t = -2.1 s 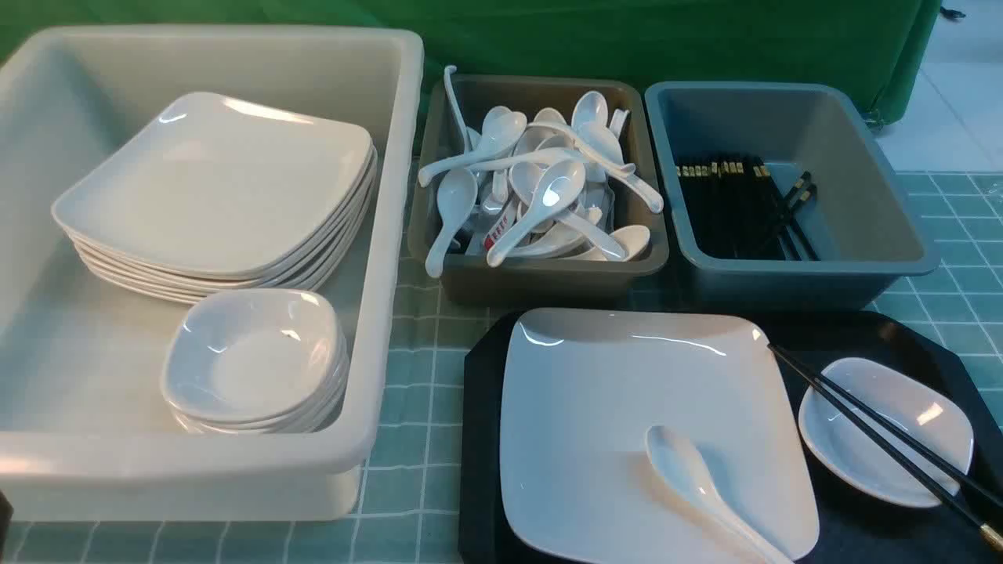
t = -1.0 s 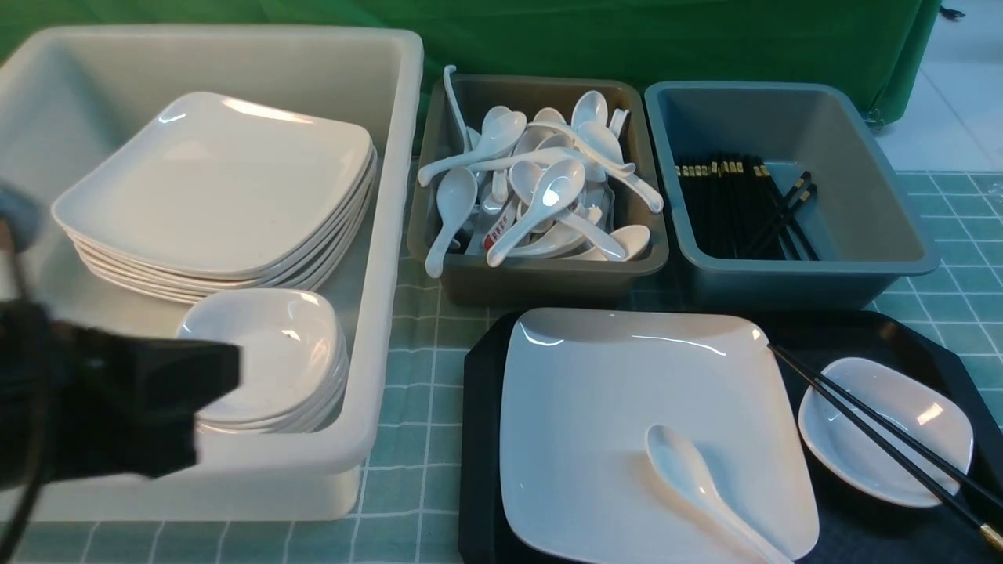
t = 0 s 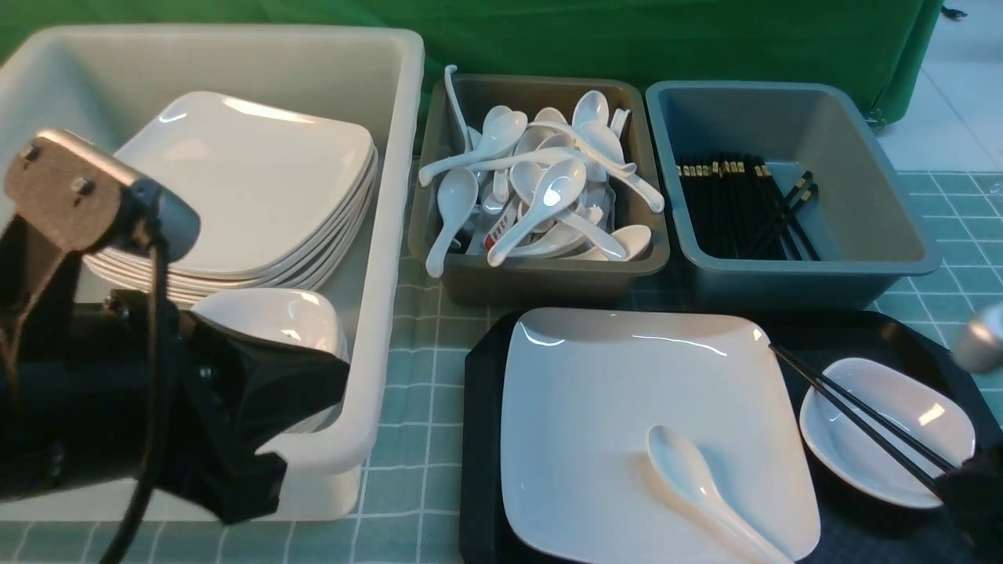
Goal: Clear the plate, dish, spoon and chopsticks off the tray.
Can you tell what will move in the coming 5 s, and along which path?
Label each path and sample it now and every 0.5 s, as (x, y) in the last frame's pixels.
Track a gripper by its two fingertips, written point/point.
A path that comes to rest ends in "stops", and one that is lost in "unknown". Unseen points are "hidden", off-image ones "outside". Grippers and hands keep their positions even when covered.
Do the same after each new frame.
pair of black chopsticks: (893, 439) (893, 439) (896, 441) (873, 370) (843, 314) (814, 265) (785, 217) (779, 207) stops
white soup spoon: (705, 490) (705, 490) (705, 490) (705, 490) (705, 490) (705, 490) (705, 490) (692, 445) (668, 360) (638, 272) (585, 175)
robot's left gripper: (329, 375)/(331, 377) (265, 449)/(267, 452) (255, 465)/(257, 468) (252, 445)/(254, 448) (222, 325)/(224, 328) (218, 353)/(220, 356) (214, 353)/(217, 357) (214, 354)/(217, 357) (215, 354)/(217, 357) (217, 347)/(220, 351) (214, 338)/(216, 341)
robot's right gripper: (956, 491)/(985, 476) (914, 448)/(962, 422) (871, 460)/(911, 437) (888, 450)/(896, 439) (798, 68)/(811, 68) (798, 111)/(850, 108) (788, 421)/(817, 402) (715, 542)/(756, 507) (713, 529)/(732, 513) (621, 213)/(643, 204) (591, 113)/(641, 111)

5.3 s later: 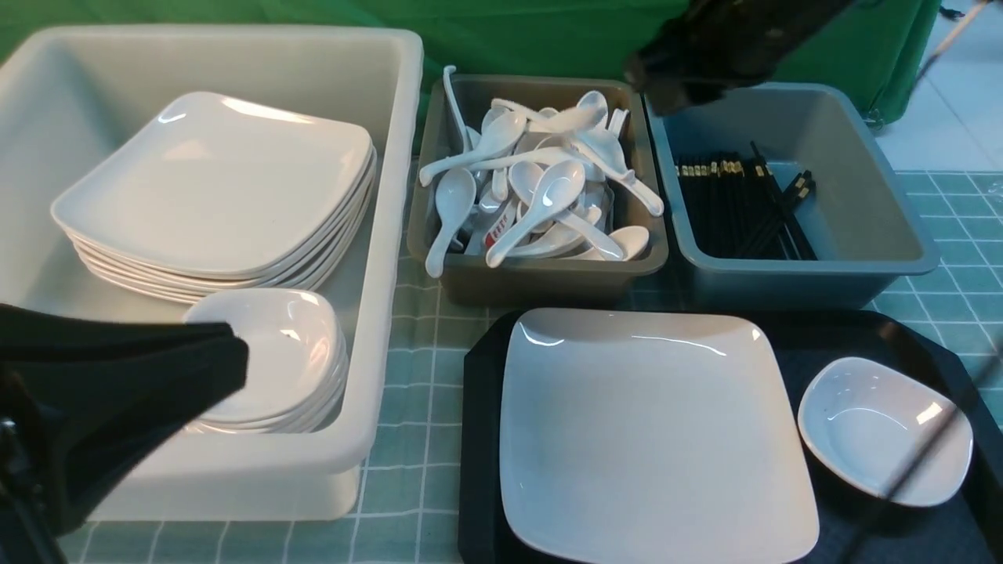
small white dish: (885, 431) (885, 431) (884, 431) (889, 414) (853, 376) (603, 363) (352, 350) (251, 348) stops
robot's left gripper: (227, 351)/(229, 354) (245, 379)/(248, 382) (256, 396)/(258, 400) (257, 403)/(259, 406) (235, 407)/(238, 410) outside outside outside (158, 515)/(160, 518) (495, 561)/outside (551, 513)/outside
robot's right gripper: (657, 101)/(681, 92) (894, 502)/(937, 453) (860, 521)/(893, 459) (844, 500)/(855, 477) (817, 347)/(823, 341) (312, 221)/(317, 211) (205, 385)/(209, 377) (211, 415)/(239, 332) (410, 131)/(413, 126) (977, 383)/(980, 379) outside

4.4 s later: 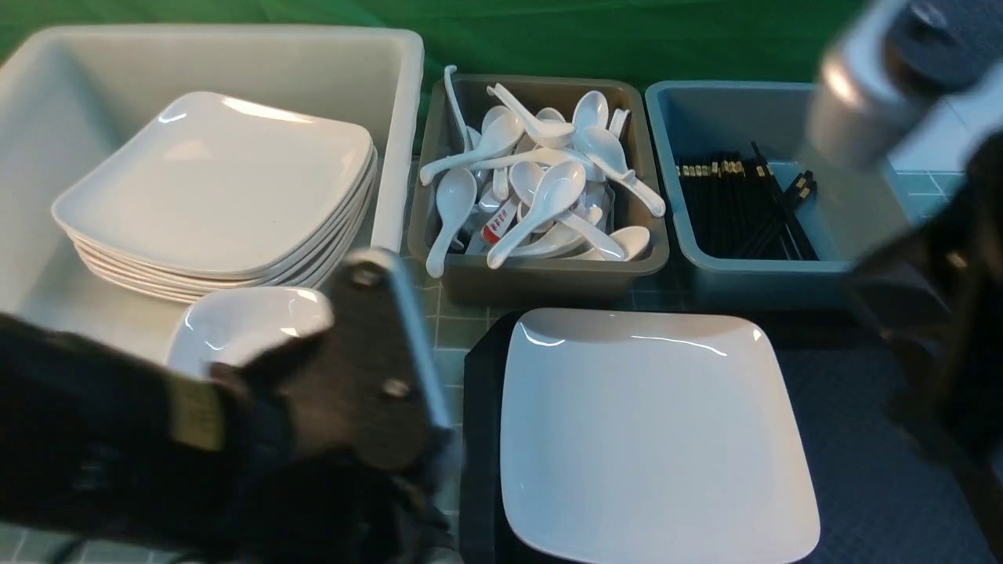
white square plate: (655, 437) (655, 437) (655, 437) (661, 446) (666, 455) (636, 430) (465, 269) (293, 107) (228, 144) (224, 182) (223, 182)
robot's left gripper: (440, 540)/(441, 543) (539, 521)/outside (550, 510)/outside (544, 509)/(535, 539) (618, 559)/outside (622, 538)/(622, 542) (628, 449)/(628, 456) (283, 164)/(286, 170) (190, 213)/(191, 217) (228, 218)/(231, 229) (217, 192)/(245, 256)
robot's right gripper: (884, 304)/(887, 301) outside outside outside outside outside outside outside outside outside (970, 261)/(981, 251)

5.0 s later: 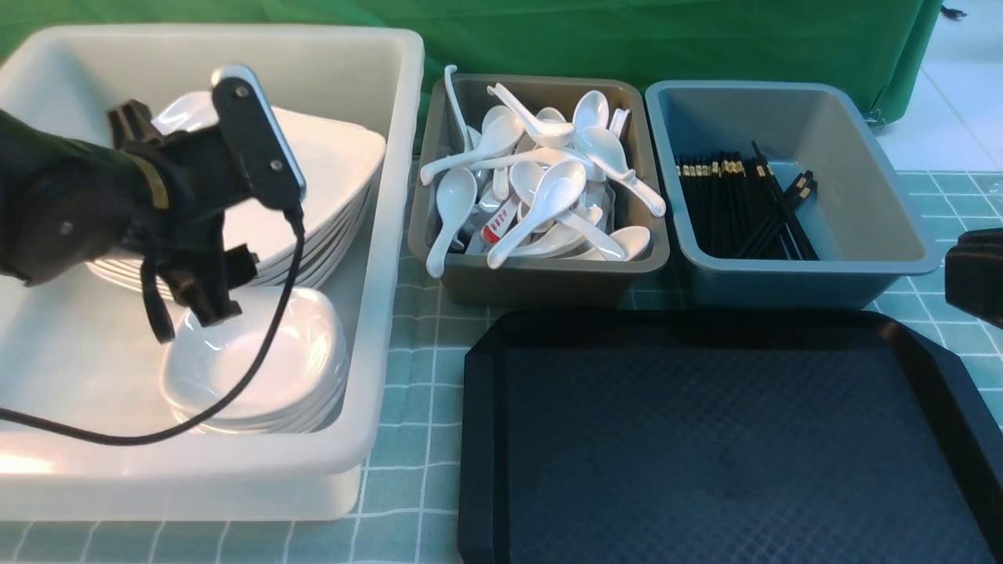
robot's left gripper: (217, 192)/(245, 256) (270, 163)/(281, 170) outside outside (9, 413)/(12, 415) (10, 415)/(13, 417) (10, 415)/(13, 417) (10, 415)/(13, 417) (10, 414)/(14, 417) outside outside/(1, 523)
robot's right gripper: (970, 261)/(981, 251) (978, 281)/(989, 270) outside outside outside outside outside outside outside stops

